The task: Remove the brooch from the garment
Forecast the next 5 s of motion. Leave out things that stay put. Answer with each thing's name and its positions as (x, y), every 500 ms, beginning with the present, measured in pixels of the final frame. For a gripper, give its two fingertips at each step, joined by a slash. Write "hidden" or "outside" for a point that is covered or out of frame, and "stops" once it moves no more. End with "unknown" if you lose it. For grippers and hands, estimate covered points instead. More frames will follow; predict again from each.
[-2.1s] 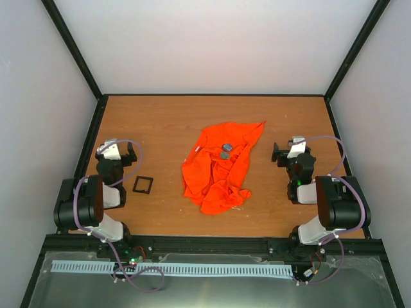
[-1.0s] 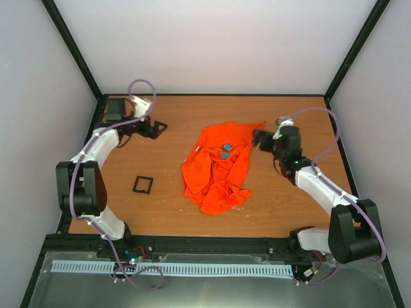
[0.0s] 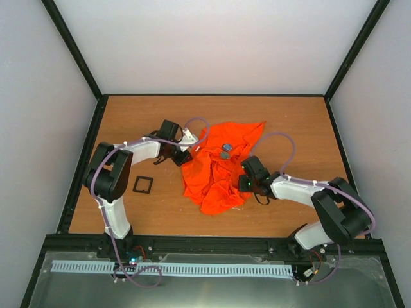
grey-green round brooch with white back: (224, 155) (224, 155) (223, 155) (221, 153) (215, 153) (209, 152) hidden hidden (231, 153) (231, 153) (228, 152)
dark blue round brooch: (227, 147) (226, 147) (226, 147) (224, 147) (218, 147) (212, 148) (208, 148) (220, 146) (235, 144) stops
robot's left gripper: (188, 155)/(191, 159) (171, 136)/(185, 148) (197, 154)/(207, 165) (191, 154)/(192, 154) (167, 140)/(176, 148) (170, 131)/(183, 148) (187, 156)/(195, 174) (189, 168)/(195, 184) (189, 187)/(192, 203) (187, 129)/(198, 142) (183, 134)/(194, 147)
robot's right gripper: (242, 182)/(245, 183) (253, 185)/(259, 186) (232, 183)/(248, 182) (243, 188)/(243, 188) (253, 200)/(260, 201) (229, 140)/(238, 141) (222, 131)/(226, 132) (244, 130)/(247, 131) (260, 126)/(265, 129) (237, 152)/(246, 154) (236, 186)/(244, 187)

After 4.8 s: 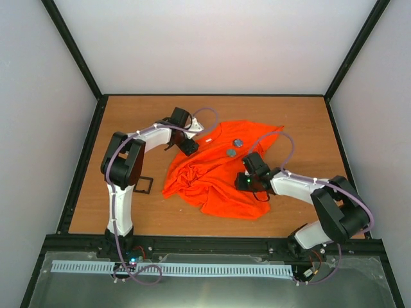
grey-green round brooch with white back: (231, 153) (222, 152) (221, 152) hidden hidden hidden hidden hidden hidden hidden hidden
dark blue round brooch: (238, 143) (230, 143) (229, 143) hidden hidden hidden hidden hidden hidden hidden hidden
robot's left gripper: (185, 138)/(196, 150) (173, 119)/(185, 133) (187, 115)/(199, 134) (165, 121)/(180, 137) (163, 125)/(178, 140) (163, 125)/(178, 141) (165, 125)/(180, 141) (167, 127)/(181, 142) stops
robot's right gripper: (235, 183)/(243, 184) (240, 192)/(247, 193) (225, 152)/(236, 153) (213, 153)/(228, 149) (216, 156)/(226, 152) (217, 154)/(221, 152) (223, 152)/(224, 151) (214, 156)/(229, 150) (213, 154)/(224, 149) (212, 154)/(223, 149) (217, 151)/(219, 151)

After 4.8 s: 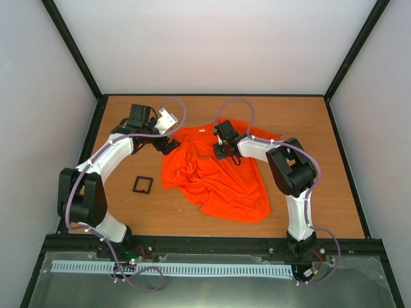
robot's left gripper: (165, 128)/(179, 144) (169, 130)/(182, 146) (182, 134)/(192, 151) (182, 136)/(192, 153) (181, 137)/(191, 155) (194, 139)/(201, 159) (200, 134)/(205, 156) (209, 137)/(211, 156) (212, 139)/(213, 153) (216, 142)/(217, 150) (215, 145)/(215, 151)

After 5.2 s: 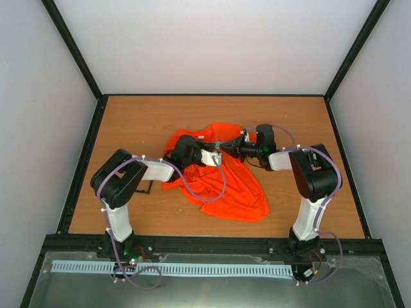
orange T-shirt: (216, 173) (216, 173) (215, 178) (217, 183) (217, 185) (216, 185) (223, 177) (227, 170) (226, 169) (225, 181) (225, 181)
grey-green round brooch with white back: (219, 145) (219, 146) (220, 140) (222, 145) (218, 149) (216, 148) (223, 127) (227, 118) (212, 121) (209, 150) (204, 151)
robot's left gripper: (215, 144)/(215, 147) (217, 145)/(217, 146) (216, 141)/(216, 142) (218, 147)/(218, 148) (214, 152)/(214, 153) (212, 151)/(212, 152) (223, 130)/(223, 131) (223, 125)/(222, 130) (206, 113)/(208, 131) (202, 127)/(202, 142) (204, 135)/(203, 146)
robot's right gripper: (220, 146)/(220, 147) (220, 143)/(222, 148) (241, 125)/(246, 133) (234, 131)/(239, 130) (222, 145)/(225, 137) (222, 157)/(225, 150) (227, 134)/(228, 131) (229, 123)/(229, 123) (216, 124)/(216, 124) (213, 153)/(213, 153) (208, 153)/(208, 153)

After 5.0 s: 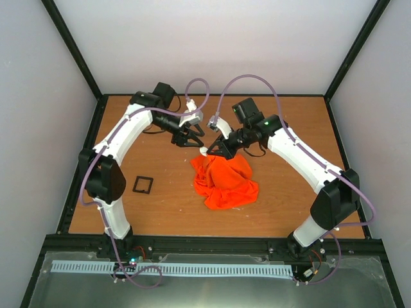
orange T-shirt: (225, 181) (225, 180) (225, 180) (220, 165) (214, 147) (211, 136) (213, 148) (215, 160) (217, 175) (216, 179) (215, 179)
grey-green round brooch with white back: (204, 151) (204, 150) (204, 150) (206, 130) (208, 106) (210, 90) (209, 102) (209, 113) (208, 136) (204, 143) (202, 144)
dark blue round brooch: hidden hidden hidden hidden hidden hidden hidden hidden (221, 143) (217, 150) (216, 150)
robot's left gripper: (204, 136)/(203, 146) (204, 144)/(203, 150) (205, 147)/(204, 150) (205, 148)/(205, 149) (209, 113)/(209, 114) (208, 97)/(208, 98) (210, 111)/(210, 111) (209, 113)/(208, 120) (202, 118)/(202, 132) (200, 134)/(199, 147) (199, 141)/(198, 147)
robot's right gripper: (208, 153)/(208, 152) (207, 151)/(207, 151) (207, 151)/(207, 151) (206, 150)/(210, 146) (231, 105)/(238, 102) (229, 99)/(233, 94) (217, 118)/(217, 112) (212, 117)/(212, 116) (213, 140)/(214, 140) (208, 146)/(208, 146) (207, 145)/(207, 145)

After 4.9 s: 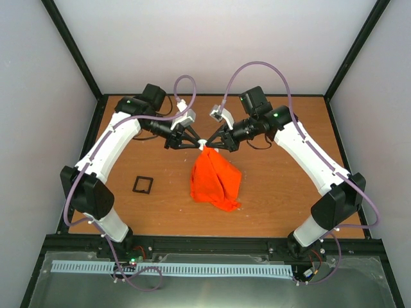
orange T-shirt: (215, 179) (215, 179) (215, 177) (193, 131) (203, 160) (209, 171) stops
grey-green round brooch with white back: (202, 144) (202, 144) (206, 137) (189, 90) (199, 127) stops
dark blue round brooch: (216, 150) (216, 150) (216, 146) hidden (209, 135) hidden hidden hidden hidden hidden hidden
robot's left gripper: (199, 140)/(198, 146) (200, 144)/(200, 147) (202, 138)/(202, 138) (185, 93)/(186, 94) (196, 130)/(196, 131) (197, 132)/(198, 132) (198, 132)/(198, 133) (198, 133)/(198, 133) (197, 131)/(198, 132) stops
robot's right gripper: (207, 145)/(207, 145) (207, 145)/(207, 145) (213, 134)/(219, 126) (235, 104)/(250, 95) (215, 127)/(226, 117) (204, 136)/(212, 130) (201, 131)/(205, 128) (201, 129)/(203, 128) (200, 127)/(202, 126) (201, 126)/(204, 124) (200, 125)/(205, 121)

